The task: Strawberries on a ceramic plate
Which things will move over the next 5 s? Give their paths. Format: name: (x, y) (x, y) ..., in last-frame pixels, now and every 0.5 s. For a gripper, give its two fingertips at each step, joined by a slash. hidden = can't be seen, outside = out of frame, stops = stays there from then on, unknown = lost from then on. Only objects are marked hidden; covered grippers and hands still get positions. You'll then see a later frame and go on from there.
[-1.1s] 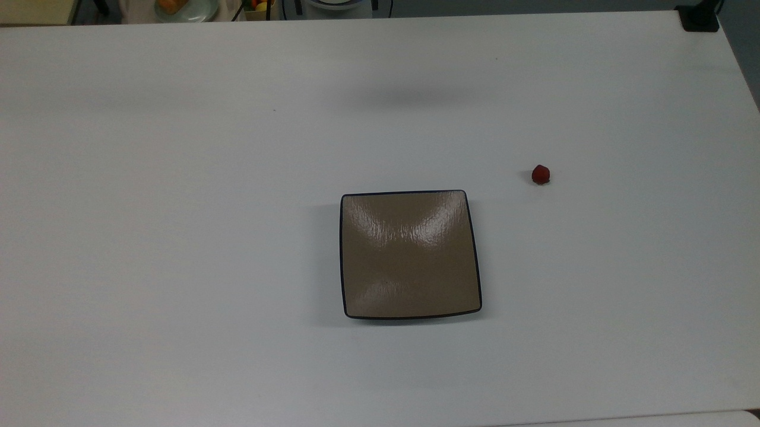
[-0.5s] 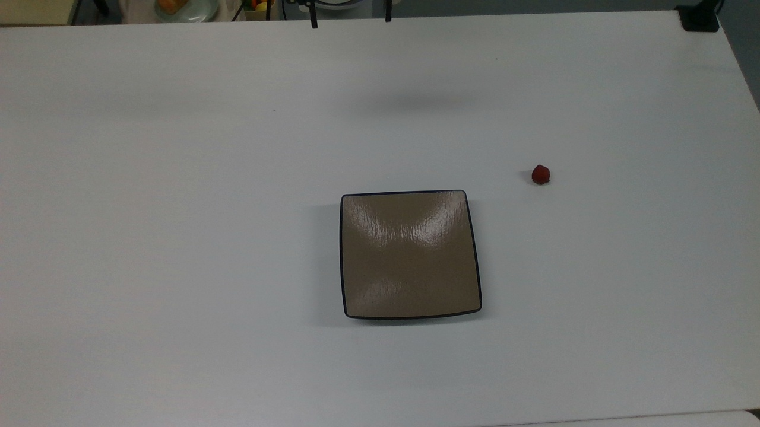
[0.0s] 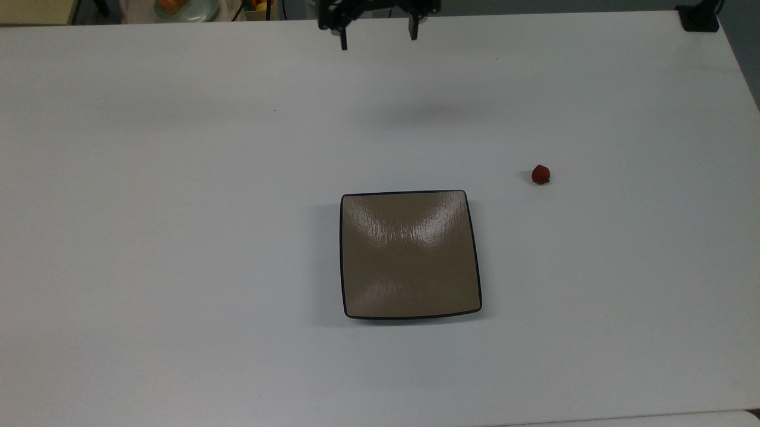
red strawberry: (540, 174) (540, 174) (540, 174) (540, 174) (540, 174) (540, 174) (540, 175) (539, 176) (542, 176) (541, 165) (473, 151)
gripper: (349, 45)/(412, 37) (409, 82)/(467, 68) (472, 128)/(527, 114) (498, 151)/(549, 137) (514, 164)/(562, 149) (517, 173)/(561, 158) (523, 177)/(550, 166) (531, 175)/(544, 170) (532, 175)/(545, 170) (533, 163)/(548, 158) (468, 144)/(488, 141)

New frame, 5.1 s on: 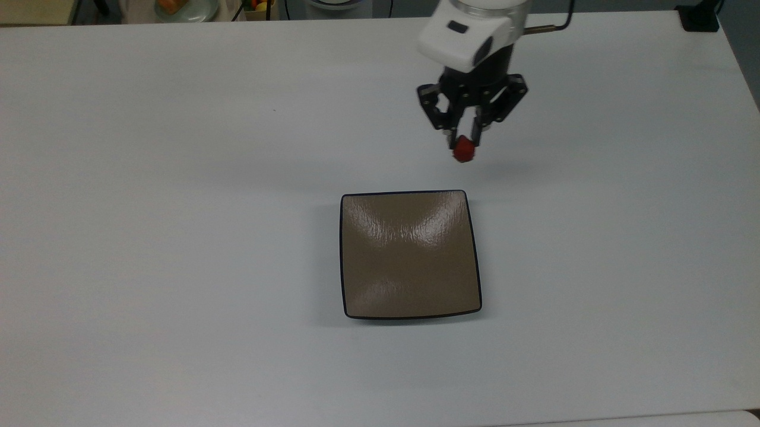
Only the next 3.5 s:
red strawberry: (463, 149) (426, 173) (422, 220) (424, 255) (414, 265) (401, 264) stops
gripper: (456, 143)/(475, 141) (409, 167)/(427, 162) (411, 218)/(428, 213) (411, 253)/(428, 248) (404, 265)/(433, 256) (384, 230)/(439, 214) (323, 96)/(389, 88) (315, 8)/(383, 2)

